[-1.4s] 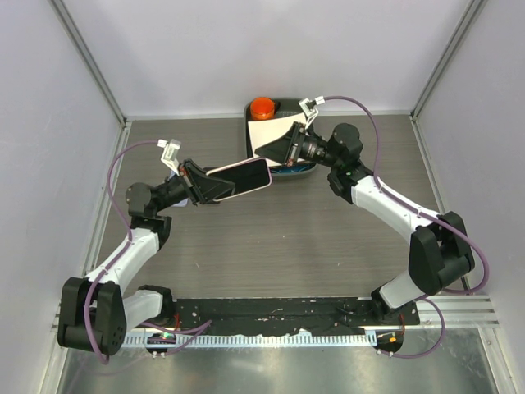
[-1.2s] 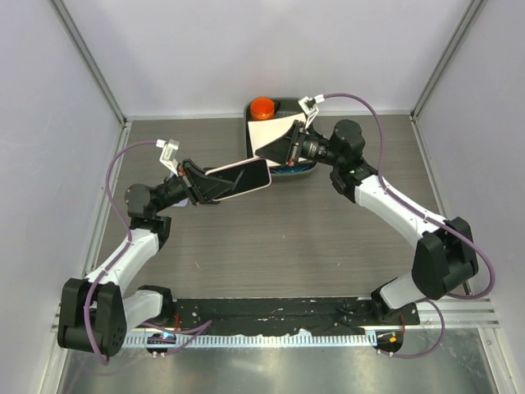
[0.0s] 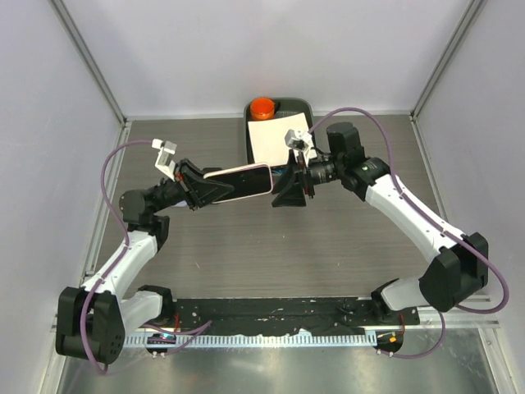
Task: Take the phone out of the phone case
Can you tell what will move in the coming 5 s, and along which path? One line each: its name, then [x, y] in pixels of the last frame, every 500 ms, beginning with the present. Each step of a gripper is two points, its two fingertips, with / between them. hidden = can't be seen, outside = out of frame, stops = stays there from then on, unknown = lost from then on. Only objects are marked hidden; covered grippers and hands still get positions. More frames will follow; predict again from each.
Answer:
black-screened smartphone: [239, 183] [241, 186] [244, 188] [246, 190] [247, 191] [248, 193] [252, 195] [256, 201] [259, 207] [257, 204] [255, 202]
pale pink phone case: [239, 183] [241, 186] [244, 188] [246, 190] [247, 190] [248, 192] [252, 195] [256, 201] [259, 207] [257, 204] [255, 202]
robot's left gripper: [232, 183]/[233, 185] [238, 189]/[238, 192] [239, 188]/[239, 191] [240, 188]/[240, 191] [240, 188]/[240, 190] [241, 190]/[241, 192] [246, 194]/[246, 196] [249, 204]/[249, 206] [251, 208]/[250, 211] [250, 206]/[250, 208] [250, 204]/[249, 206]
robot's right gripper: [273, 204]/[271, 191] [271, 206]/[269, 200] [271, 206]/[270, 203] [272, 207]/[271, 204] [273, 209]/[271, 203] [274, 210]/[273, 206] [276, 214]/[275, 210] [281, 223]/[280, 219] [285, 226]/[284, 222] [282, 221]/[281, 217] [280, 219]/[279, 215]

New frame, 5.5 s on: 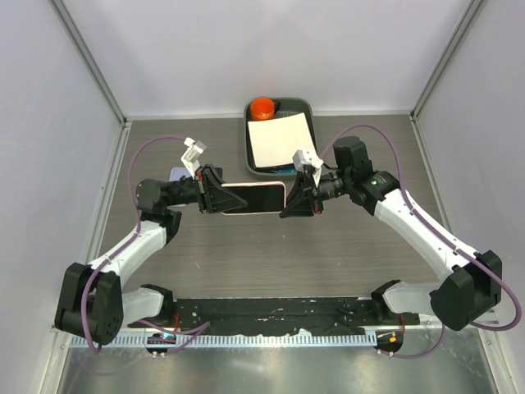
black-screened smartphone: [253, 199] [254, 196] [254, 194] [253, 190] [253, 187] [251, 188] stops
pale pink phone case: [253, 198] [254, 195] [254, 193] [253, 190] [253, 187] [251, 187] [249, 188] stops
robot's left gripper: [249, 201]/[248, 203] [248, 196]/[248, 198] [248, 197]/[248, 199] [248, 195]/[247, 197] [247, 190]/[247, 192] [244, 189]/[243, 190] [241, 188]/[241, 190] [242, 192]/[242, 193] stops
robot's right gripper: [279, 213]/[278, 209] [280, 205]/[279, 201] [281, 207]/[279, 204] [280, 203]/[278, 201] [278, 197]/[276, 188] [284, 190]/[284, 176] [283, 161]/[286, 151] [269, 163]/[271, 158] [267, 164]/[267, 161] [265, 166]/[265, 163] [263, 169]/[263, 167]

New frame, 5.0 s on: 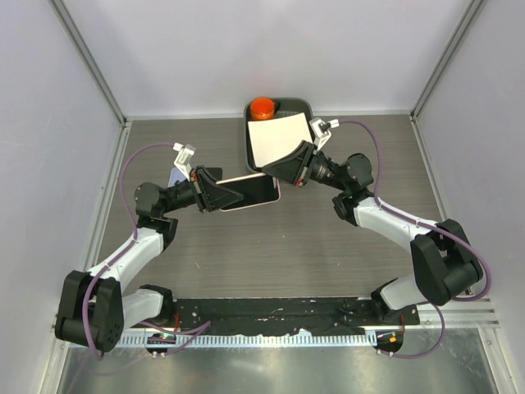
robot's right gripper: [263, 169]/[263, 167] [263, 168]/[263, 167] [263, 169]/[262, 168] [262, 168]/[261, 167] [261, 164]/[261, 164] [257, 161]/[257, 161] [254, 162]/[256, 160] [281, 167]/[283, 159] [280, 200]/[279, 193] [273, 216]/[271, 210] [272, 216]/[271, 210]

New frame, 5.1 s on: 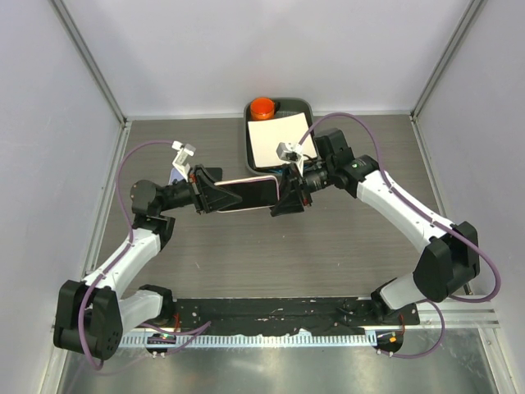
robot's right gripper: [271, 213]/[269, 207] [271, 211]/[269, 205] [271, 210]/[269, 202] [271, 209]/[269, 202] [273, 210]/[270, 202] [273, 209]/[270, 203] [271, 204]/[270, 203] [270, 205]/[268, 200] [276, 215]/[272, 206] [283, 205]/[279, 195] [279, 195]/[276, 185]

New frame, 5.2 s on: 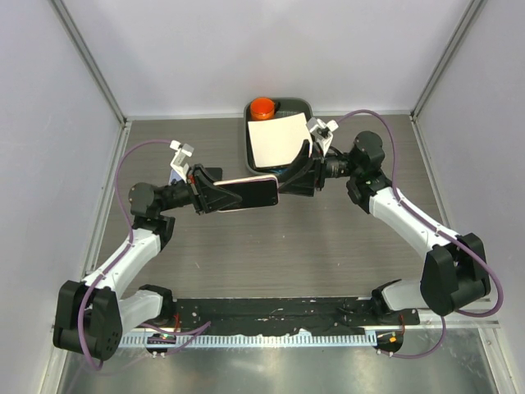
robot's right gripper: [278, 189]/[276, 179] [278, 187]/[276, 177] [277, 188]/[276, 178] [272, 192]/[271, 182] [267, 192]/[265, 184] [262, 195]/[259, 187] [258, 197]/[256, 190] [257, 198]/[254, 191] stops

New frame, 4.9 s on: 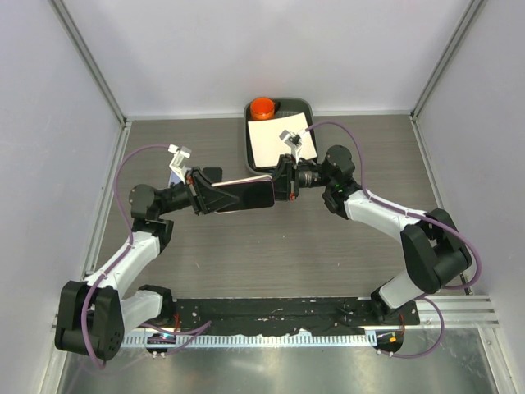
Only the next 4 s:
black-screened smartphone: [243, 196] [246, 195] [244, 201] [242, 207] [240, 210] stops
pale pink phone case: [243, 195] [246, 192] [244, 199] [242, 206] [240, 209] stops
robot's left gripper: [237, 194]/[237, 196] [233, 180]/[235, 188] [232, 172]/[236, 189] [230, 171]/[238, 190] [234, 174]/[247, 200] [242, 193]/[251, 221] [242, 194]/[250, 224] [241, 197]/[248, 225] [244, 195]/[253, 224]
robot's right gripper: [254, 196]/[254, 195] [258, 193]/[258, 192] [257, 198]/[257, 197] [253, 206]/[253, 206] [250, 210]/[250, 209] stops

